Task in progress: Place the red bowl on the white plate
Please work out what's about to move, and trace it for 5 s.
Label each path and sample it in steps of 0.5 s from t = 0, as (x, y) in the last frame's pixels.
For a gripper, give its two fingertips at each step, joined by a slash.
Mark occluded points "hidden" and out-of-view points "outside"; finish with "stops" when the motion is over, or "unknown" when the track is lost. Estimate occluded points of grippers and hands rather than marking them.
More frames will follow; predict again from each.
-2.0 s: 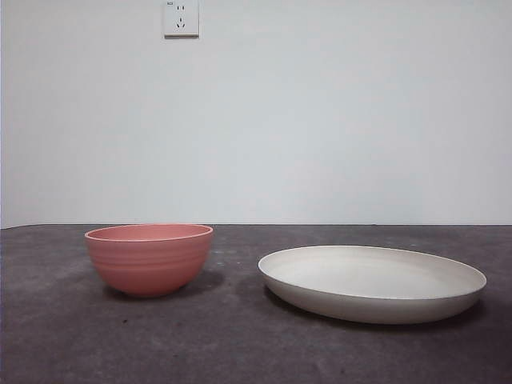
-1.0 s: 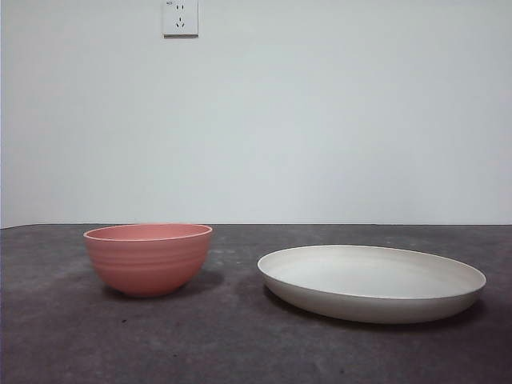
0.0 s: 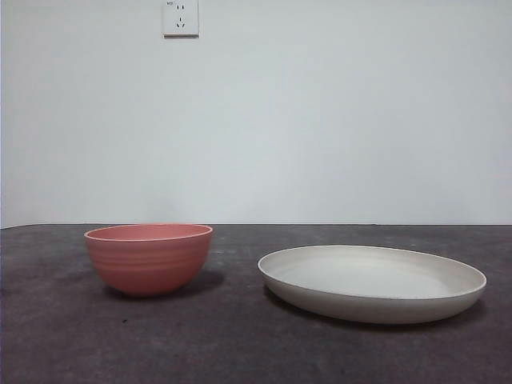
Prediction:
red bowl: (149, 260) (149, 260) (149, 260) (149, 260) (149, 260) (149, 260) (149, 260) (149, 260) (149, 260) (148, 260) (163, 230)
left gripper: outside outside outside (46, 2)/(109, 0) (47, 3)/(111, 0) (56, 43)/(121, 21) (66, 135)/(134, 99) (78, 212)/(149, 190) (83, 247)/(143, 233) (94, 249)/(119, 244) (112, 218)/(124, 217)
right gripper: outside outside outside (404, 0)/(466, 2) (408, 0)/(470, 9) (413, 0)/(475, 16) (418, 0)/(481, 19) (422, 0)/(486, 22) stops

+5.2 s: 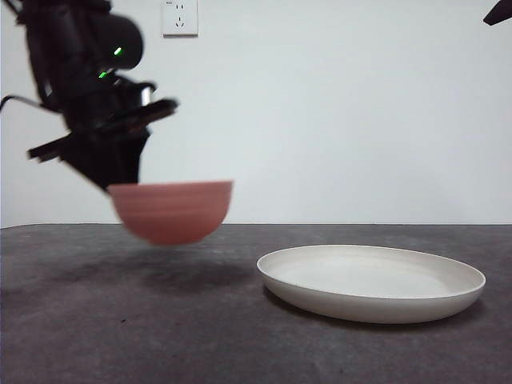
red bowl: (171, 212) (285, 182) (363, 219) (374, 260) stops
left gripper: (120, 199)/(132, 198) (233, 175)/(244, 173) (308, 213)/(319, 210) (312, 251)/(331, 244) (290, 207)/(345, 186) (271, 156)/(350, 126) outside outside outside outside outside
right gripper: (422, 0)/(486, 22) (422, 0)/(486, 22) (422, 0)/(486, 22) (422, 0)/(486, 22) (422, 0)/(486, 22) (424, 0)/(488, 24) (432, 0)/(496, 29) (438, 0)/(504, 33) (439, 0)/(505, 35) (441, 7)/(508, 46) (438, 83)/(510, 136)

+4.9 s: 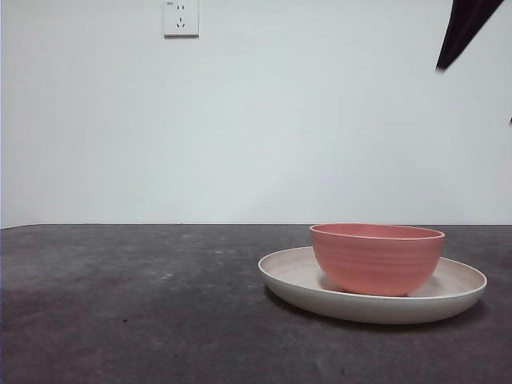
red bowl: (377, 260) (377, 260) (377, 260) (376, 260) (366, 249) (318, 219) (234, 242) (230, 253) (238, 258) stops
white plate: (372, 284) (372, 284) (372, 284) (371, 284) (361, 272) (313, 242) (225, 268) (223, 279) stops
right gripper: (439, 70)/(510, 124) (435, 167)/(505, 208) (436, 223)/(483, 248) (431, 260)/(454, 273) (432, 270)/(440, 270) (386, 235)/(395, 235) (309, 256)/(319, 255) (305, 264)/(320, 265) (319, 169)/(378, 197) outside outside

